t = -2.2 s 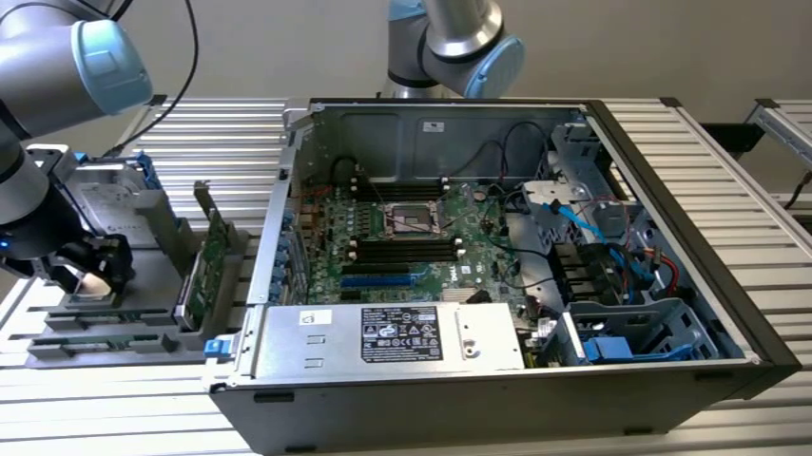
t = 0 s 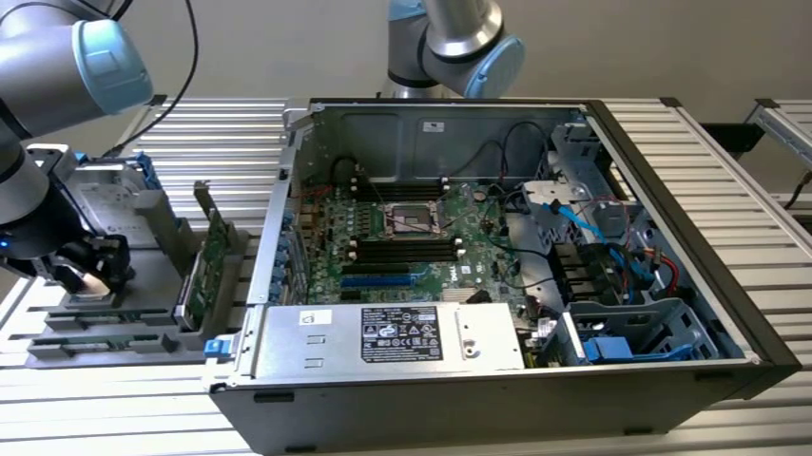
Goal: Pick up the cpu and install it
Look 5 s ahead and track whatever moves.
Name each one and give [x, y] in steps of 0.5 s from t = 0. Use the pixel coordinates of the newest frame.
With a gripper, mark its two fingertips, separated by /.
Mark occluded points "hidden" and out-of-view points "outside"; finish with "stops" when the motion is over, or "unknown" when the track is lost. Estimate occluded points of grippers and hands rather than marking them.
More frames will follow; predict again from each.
silver square CPU: [93, 286] [89, 283] [85, 279] [79, 272] [74, 266] [66, 258] [58, 248] [49, 239] [37, 225] [23, 210] [13, 196]
gripper: [116, 290]/[78, 291] [114, 288]/[76, 289] [110, 284]/[72, 285] [106, 279]/[66, 279] [100, 272]/[60, 273] [94, 265]/[53, 265] [85, 254]/[43, 254] [76, 243]/[32, 243] [65, 230]/[20, 230] [54, 216]/[6, 216] [46, 204]/outside

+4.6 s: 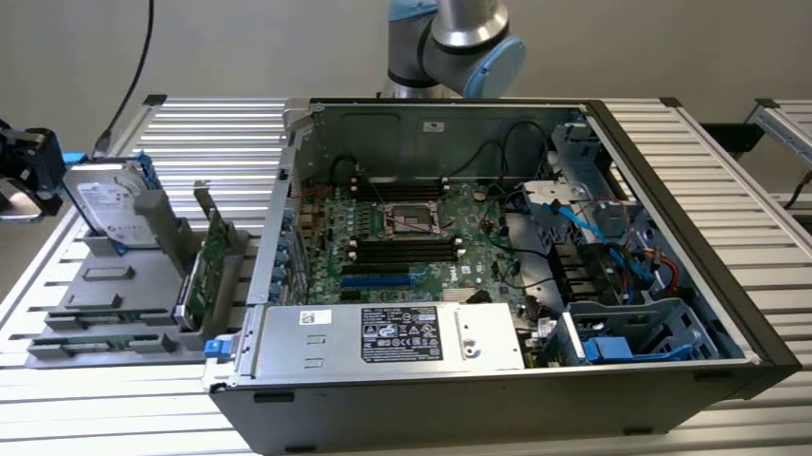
silver square CPU: [20, 206] [14, 195] [23, 191] [42, 185] [63, 180] [82, 176] [102, 172] [124, 168] [142, 164] [169, 158] [191, 154]
gripper: [51, 213]/[4, 213] [46, 202]/outside [55, 195]/[5, 194] [73, 190]/[23, 189] [91, 187]/[41, 185] [111, 183]/[61, 181] [131, 178]/[81, 175] [152, 173]/[101, 170] [172, 169]/[122, 165] [201, 162]/[151, 159] [219, 158]/[169, 154]

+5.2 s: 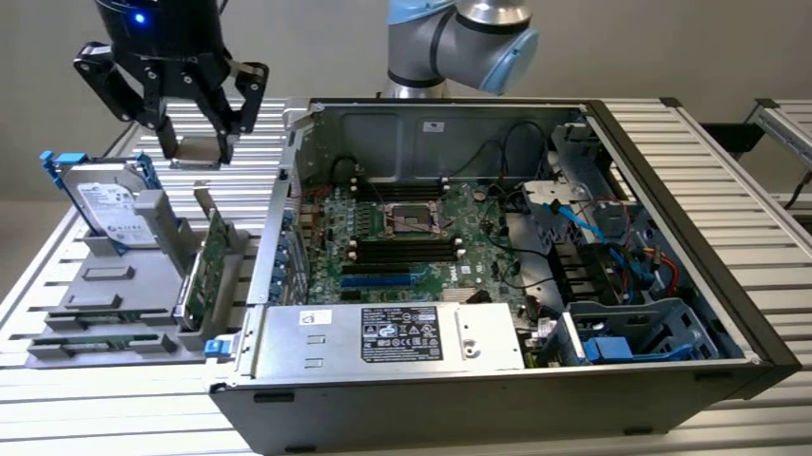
silver square CPU: [197, 153] [215, 151] [233, 149] [253, 146] [272, 142] [292, 138] [310, 135] [324, 132] [340, 127] [353, 124] [364, 122]
gripper: [225, 157]/[176, 153] [242, 156]/[193, 151] [260, 155]/[212, 150] [281, 153]/[233, 148] [302, 150]/[256, 145] [320, 146]/[275, 141] [332, 141]/[288, 136] [346, 135]/[303, 132] [362, 130]/[320, 129] [375, 125]/[334, 125] [385, 122]/[344, 123]

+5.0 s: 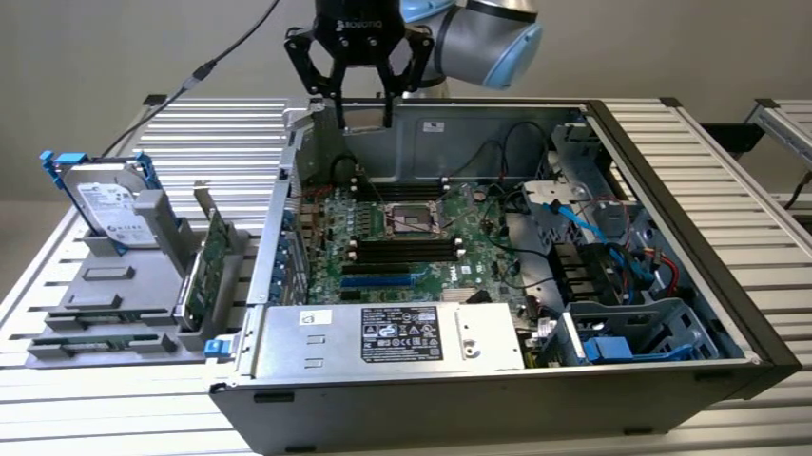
silver square CPU: [364, 122] [374, 122] [391, 127] [404, 133] [415, 139] [416, 141] [416, 143] stops
gripper: [385, 122]/[344, 123] [395, 123]/[355, 125] [412, 128]/[373, 130] [426, 135]/[387, 137] [433, 141]/[395, 143] [434, 147]/[396, 149] stops

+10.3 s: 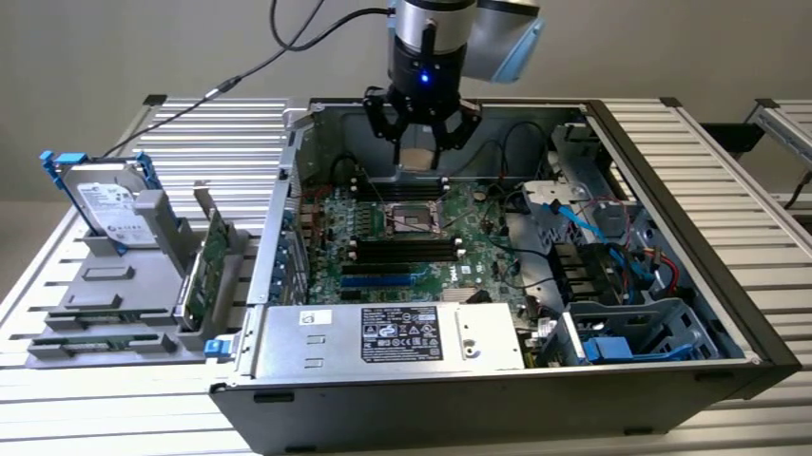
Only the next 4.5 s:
silver square CPU: [416, 161] [417, 162] [418, 163] [419, 164] [419, 166] [420, 168] [421, 172] [422, 175] stops
gripper: [432, 164]/[399, 159] [433, 166]/[401, 159] [435, 168]/[403, 159] [436, 170]/[405, 160] [436, 173]/[407, 161] [437, 176]/[409, 163] [437, 180]/[411, 165] [437, 183]/[413, 167] stops

